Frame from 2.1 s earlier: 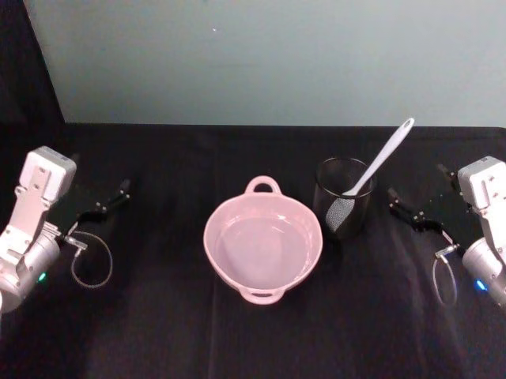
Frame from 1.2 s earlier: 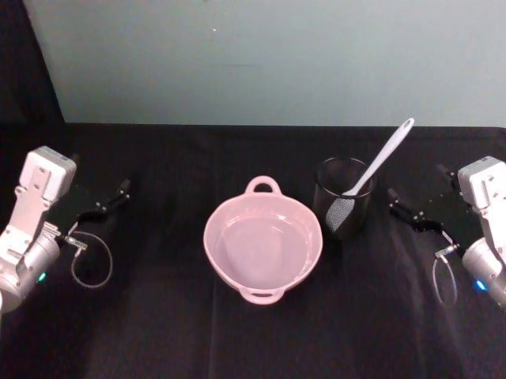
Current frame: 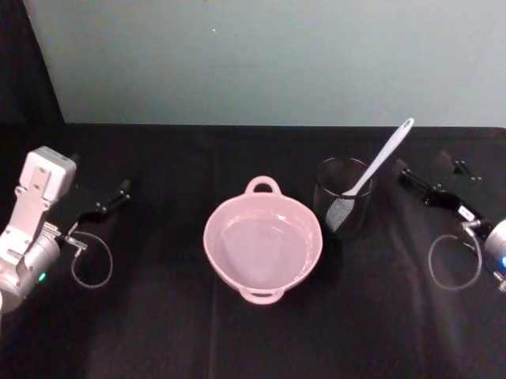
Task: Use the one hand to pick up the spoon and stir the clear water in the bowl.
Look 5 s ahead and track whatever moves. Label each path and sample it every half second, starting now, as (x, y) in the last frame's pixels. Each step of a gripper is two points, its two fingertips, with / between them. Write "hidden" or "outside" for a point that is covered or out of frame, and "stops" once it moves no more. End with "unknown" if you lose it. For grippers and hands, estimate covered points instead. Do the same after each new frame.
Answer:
white silicone spoon: (368, 174) (368, 174) (368, 174) (368, 174) (368, 174) (367, 175) (371, 163) (375, 132) (355, 108) (305, 138) (268, 181)
robot's right gripper: (396, 166)/(437, 158) (386, 149)/(419, 156) (370, 137)/(403, 149) (370, 136)/(401, 147) (377, 138)/(395, 144) (385, 142)/(390, 143) (386, 135)/(391, 136) (394, 89)/(399, 88) (373, 53)/(379, 51) (306, 101)/(311, 97) (268, 154)/(273, 149)

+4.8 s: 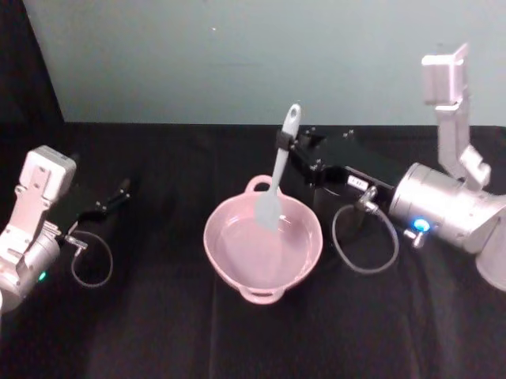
white silicone spoon: (277, 170) (255, 197) (252, 192) (264, 200) (261, 211) (238, 212) (260, 189) (276, 195) (254, 206) (249, 209) (269, 199)
robot's right gripper: (279, 139)/(284, 135) (252, 171)/(256, 167) (249, 168)/(254, 163) (270, 170)/(275, 165) (265, 196)/(269, 191) (239, 190)/(243, 185) (257, 162)/(262, 158) (275, 175)/(280, 171) (259, 193)/(265, 188) (237, 180)/(242, 176) (260, 159)/(266, 155)

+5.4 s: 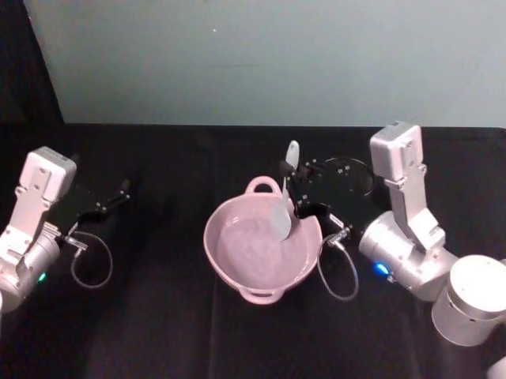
white silicone spoon: (285, 192) (269, 219) (242, 219) (264, 203) (286, 186) (271, 217) (236, 220) (253, 197) (279, 193) (273, 215) (262, 200)
robot's right gripper: (283, 167)/(288, 163) (265, 192)/(270, 188) (236, 192)/(242, 188) (243, 163)/(249, 159) (282, 158)/(288, 154) (271, 194)/(276, 190) (234, 197)/(239, 193) (248, 169)/(253, 165) (273, 165)/(279, 161) (266, 188)/(272, 184) (241, 177)/(247, 174)

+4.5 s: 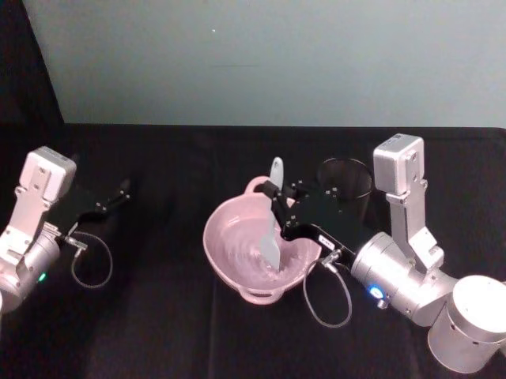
white silicone spoon: (273, 215) (262, 200) (259, 188) (282, 189) (283, 208) (286, 198) (289, 188) (314, 166) (340, 143) (364, 123) (372, 124)
robot's right gripper: (266, 188)/(272, 184) (241, 177)/(247, 174) (255, 156)/(261, 153) (282, 158)/(288, 155) (271, 186)/(277, 183) (253, 179)/(259, 176) (280, 156)/(287, 154) (298, 133)/(304, 131) (333, 106)/(340, 105) (382, 76)/(388, 76) (389, 81)/(394, 82)

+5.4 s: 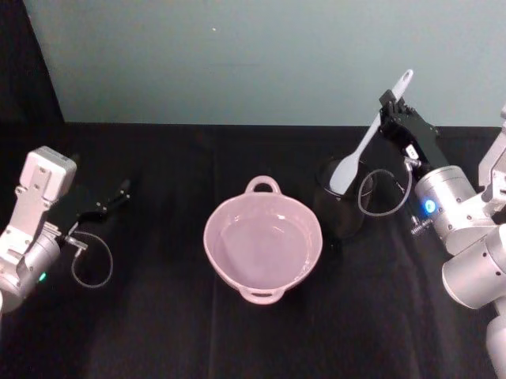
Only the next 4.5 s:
white silicone spoon: (368, 137) (366, 150) (363, 163) (361, 168) stops
robot's right gripper: (385, 97)/(391, 98) (381, 117)/(386, 119) (378, 126)/(383, 128) (376, 125)/(383, 127) (367, 121)/(391, 128) (362, 118)/(401, 129) (383, 125)/(421, 134) (425, 143)/(465, 145) (441, 155)/(487, 147) (439, 158)/(485, 148)

